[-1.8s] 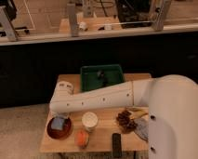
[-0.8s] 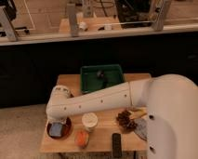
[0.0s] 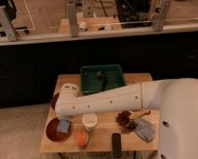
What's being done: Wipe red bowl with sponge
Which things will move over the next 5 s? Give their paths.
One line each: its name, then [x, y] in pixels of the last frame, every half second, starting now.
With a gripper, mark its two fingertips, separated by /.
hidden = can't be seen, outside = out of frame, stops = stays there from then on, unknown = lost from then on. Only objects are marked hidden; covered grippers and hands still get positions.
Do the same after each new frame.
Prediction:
blue sponge: [64, 126] [60, 127] [56, 128] [53, 132] [55, 133] [56, 130] [55, 127] [53, 130] [54, 135] [59, 133] [60, 128]
red bowl: [58, 130] [58, 130] [58, 130] [58, 130] [56, 132] [56, 132] [56, 132] [56, 132] [55, 133] stops
robot's right gripper: [64, 120]/[62, 119] [59, 117]/[58, 117] [55, 118]/[53, 118] [53, 125]/[51, 125] [55, 127]/[54, 127] [59, 123]/[57, 123] [55, 121]/[53, 121] [52, 122]/[50, 122] [52, 130]/[51, 130] [60, 127]/[59, 127] [60, 121]/[59, 121]

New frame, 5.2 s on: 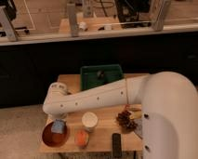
blue sponge: [58, 127] [53, 132] [54, 138] [59, 136] [53, 134] [49, 136] [49, 142] [54, 139] [59, 135] [53, 133] [50, 135]
robot's right gripper: [58, 120]/[57, 120] [52, 126]/[50, 126] [52, 134]/[51, 134] [61, 129]/[59, 129] [52, 127]/[51, 127] [48, 131]/[47, 131] [48, 137]/[46, 137] [54, 134]/[52, 134] [60, 129]/[58, 129] [53, 127]/[52, 128] [49, 130]/[47, 130]

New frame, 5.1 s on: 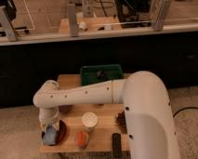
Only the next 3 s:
blue sponge: [50, 135] [54, 138] [57, 133] [54, 132] [48, 134] [51, 139] [58, 135]
robot's right gripper: [49, 131]/[47, 131] [53, 134]/[52, 134] [58, 128]/[57, 128] [54, 126]/[52, 126] [47, 130]/[45, 130] [49, 135]/[47, 136] [58, 129]/[57, 129]

